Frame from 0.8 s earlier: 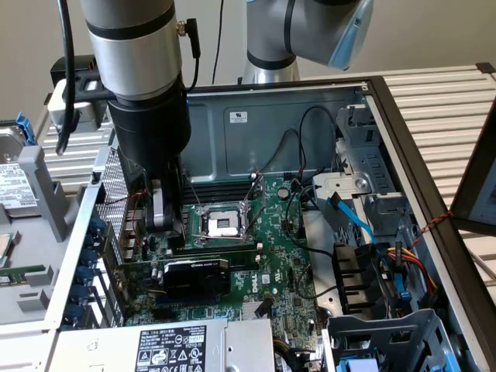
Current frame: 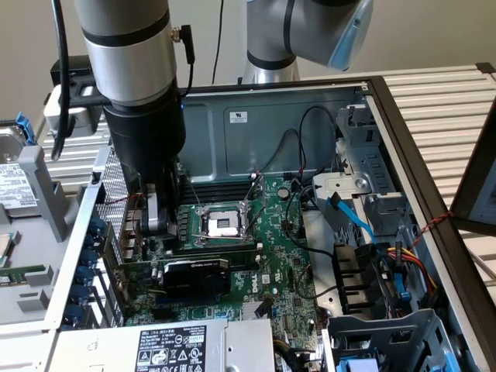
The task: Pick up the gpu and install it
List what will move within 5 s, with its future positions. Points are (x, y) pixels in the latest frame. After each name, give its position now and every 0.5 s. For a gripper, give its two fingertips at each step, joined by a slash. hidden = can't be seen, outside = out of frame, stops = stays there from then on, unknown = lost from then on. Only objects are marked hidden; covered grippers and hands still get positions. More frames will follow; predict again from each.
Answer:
gripper: (180, 258)/(180, 259) (179, 262)/(179, 263) (176, 268)/(176, 268) (175, 272)/(175, 272) (174, 276)/(174, 276) (173, 278)/(173, 278) (172, 277)/(172, 277) (175, 274)/(175, 274) (187, 273)/(186, 273) (189, 273)/(189, 273) (191, 275)/(191, 276)

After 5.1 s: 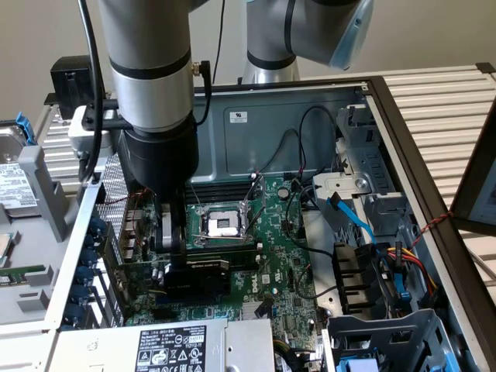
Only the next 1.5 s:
gripper: (191, 276)/(191, 276) (190, 276)/(190, 277) (185, 261)/(185, 261) (180, 247)/(180, 248)

